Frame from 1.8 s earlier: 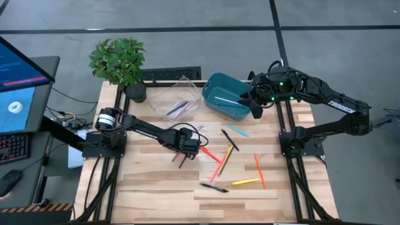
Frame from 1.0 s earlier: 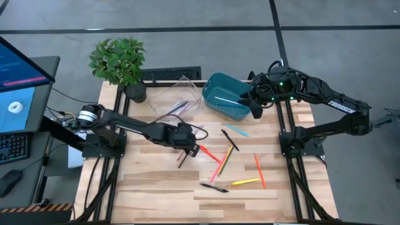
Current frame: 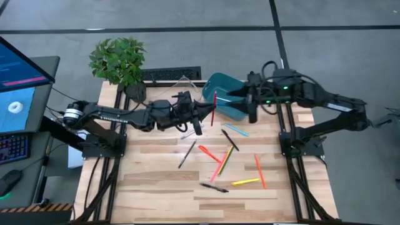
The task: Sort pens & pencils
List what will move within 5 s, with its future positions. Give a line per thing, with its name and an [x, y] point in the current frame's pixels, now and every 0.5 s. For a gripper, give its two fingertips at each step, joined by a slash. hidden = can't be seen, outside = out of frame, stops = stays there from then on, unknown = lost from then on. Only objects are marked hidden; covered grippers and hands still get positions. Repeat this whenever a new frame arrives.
red pencil: [214, 108] [213, 108] [213, 106] [220, 94] [229, 90] [233, 101] [229, 108] hidden hidden hidden hidden
black pencil: [188, 154] [188, 154] [188, 154] [188, 154] [188, 154] [188, 154] [188, 154] [188, 154] [186, 153] [184, 153] [196, 137]
robot's left gripper: [216, 105]/[216, 106] [216, 105]/[216, 105] [215, 103]/[216, 104] [206, 104]/[209, 108] [192, 108]/[196, 112] [186, 110]/[190, 115] [181, 125]/[186, 130] [182, 150]/[187, 155] [180, 153]/[183, 156] [183, 153]/[184, 154] [196, 138]/[196, 138]
robot's right gripper: [226, 104]/[226, 94] [212, 101]/[213, 91] [212, 98]/[213, 98] [220, 79]/[220, 78] [227, 84]/[227, 84] [227, 96]/[228, 95] [225, 90]/[229, 83] [235, 79]/[241, 73] [235, 84]/[241, 77] [234, 86]/[239, 79] [240, 84]/[244, 76]

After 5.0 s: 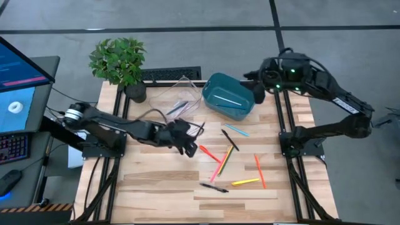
black pencil: [196, 137] [199, 120] [199, 111] [199, 111] [205, 99] [224, 91] [227, 97] [229, 103] stops
robot's left gripper: [196, 138]/[196, 138] [200, 120]/[200, 120] [201, 111]/[201, 111] [201, 111]/[201, 111] [198, 111]/[200, 113] [188, 120]/[192, 125] [181, 125]/[184, 129] [180, 125]/[183, 129] [177, 126]/[182, 132] [206, 149]/[208, 158] [213, 164]/[216, 172]
robot's right gripper: [240, 84]/[244, 76] [220, 102]/[222, 93] [201, 112]/[201, 103] [199, 108]/[199, 107] [207, 93]/[207, 92] [228, 79]/[228, 78] [231, 85]/[231, 84] [231, 94]/[232, 93] [229, 98]/[232, 91] [241, 89]/[245, 82] [250, 97]/[254, 91]

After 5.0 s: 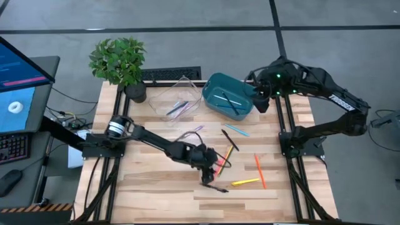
pink pencil: [219, 167] [219, 167] [219, 167] [217, 165] [217, 153] [219, 142] [220, 137] [219, 135] [221, 114] [237, 87] [236, 96]
robot's left gripper: [213, 164]/[216, 172] [211, 166]/[215, 174] [204, 168]/[205, 170] [203, 169]/[203, 169] [207, 155]/[207, 156] [213, 148]/[213, 148] [214, 145]/[214, 145] [215, 141]/[215, 141] [213, 133]/[214, 133] [188, 121]/[193, 126] [165, 113]/[170, 117]
robot's right gripper: [250, 97]/[254, 91] [248, 105]/[251, 98] [247, 111]/[250, 104] [252, 115]/[256, 107] [248, 127]/[251, 119] [228, 139]/[229, 129] [219, 140]/[219, 128] [218, 133]/[218, 132] [217, 116]/[217, 115] [235, 87]/[236, 87] [232, 93]/[232, 93]

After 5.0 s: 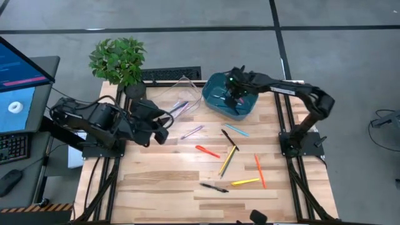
yellow pencil: [227, 160] [227, 160] [227, 160] [227, 160] [227, 160] [226, 160] [225, 159] [225, 155] [226, 136] [226, 115] [225, 111]
robot's left gripper: [165, 113]/[170, 117] [166, 122]/[170, 126] [184, 137]/[186, 141] [209, 152]/[211, 157] [228, 155]/[232, 162] [226, 150]/[230, 156] [226, 155]/[226, 155] [231, 154]/[231, 154] [234, 135]/[234, 135] [224, 107]/[224, 107] [226, 104]/[226, 104]
robot's right gripper: [232, 93]/[232, 93] [231, 99]/[233, 95] [229, 93]/[235, 86] [246, 101]/[253, 95] [255, 108]/[260, 100] [261, 111]/[266, 104] [263, 110]/[267, 103] [263, 110]/[267, 103] [274, 105]/[277, 97] [253, 112]/[253, 101] [222, 122]/[221, 110]

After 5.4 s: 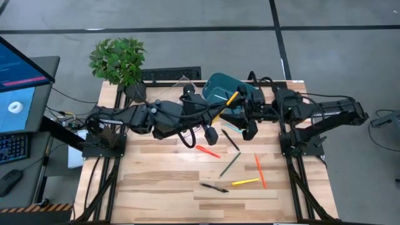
yellow pencil: [225, 108] [225, 106] [231, 93] [238, 80] [232, 94] [229, 97] stops
robot's left gripper: [226, 104]/[226, 104] [227, 102]/[227, 102] [224, 103]/[224, 103] [184, 95]/[191, 103] [171, 101]/[178, 108] [175, 109]/[181, 116] [211, 135]/[217, 143] [235, 163]/[238, 171] [232, 168]/[235, 174] [237, 160]/[240, 166] [225, 162]/[229, 169]
robot's right gripper: [220, 115]/[218, 103] [220, 112]/[219, 106] [224, 99]/[224, 98] [237, 81]/[237, 80] [234, 95]/[235, 94] [232, 99]/[237, 93] [251, 93]/[258, 86] [263, 102]/[269, 96] [261, 109]/[266, 101] stops

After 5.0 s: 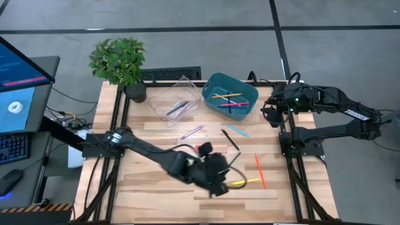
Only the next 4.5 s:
green pencil: [230, 164] [230, 164] [230, 164] [230, 164] [230, 164] [230, 165] [230, 170] [231, 156] [219, 134] [209, 122]
robot's left gripper: [225, 162]/[229, 169] [226, 161]/[230, 168] [227, 159]/[231, 165] [228, 158]/[232, 163] [229, 162]/[232, 167] [225, 165]/[228, 169] [226, 168]/[226, 168] [231, 159]/[231, 159] [221, 133]/[222, 133] [211, 121]/[212, 121]
robot's right gripper: [260, 110]/[265, 103] [261, 110]/[265, 103] [259, 109]/[264, 102] [259, 109]/[264, 102] [259, 109]/[264, 102] [259, 109]/[264, 103] [259, 109]/[264, 103] [260, 108]/[265, 102] [263, 101]/[264, 94] [233, 115]/[232, 107]

